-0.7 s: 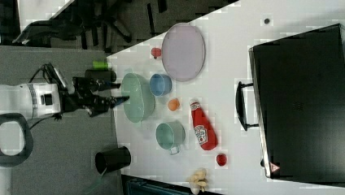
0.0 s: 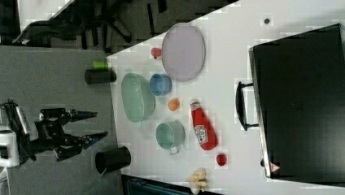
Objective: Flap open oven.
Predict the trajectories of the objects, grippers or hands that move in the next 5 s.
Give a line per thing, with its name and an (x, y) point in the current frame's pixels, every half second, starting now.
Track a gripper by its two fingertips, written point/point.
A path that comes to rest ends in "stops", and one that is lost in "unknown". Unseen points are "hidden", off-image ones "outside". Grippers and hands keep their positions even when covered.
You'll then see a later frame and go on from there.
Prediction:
oven door with black handle: (255, 105) (255, 105) (255, 105) (255, 105) (255, 105) (255, 105) (254, 105) (253, 105) (252, 105) (247, 104) (242, 104)
black two-finger gripper: (98, 114)/(108, 133) (118, 119)/(123, 129) (141, 124)/(144, 129) (174, 121)/(178, 125) (210, 115)/(211, 118) (243, 110)/(241, 113) (252, 108)/(249, 110) (251, 108)/(248, 109) (251, 107)/(248, 108) (241, 105)/(238, 106) (230, 103)/(228, 104)

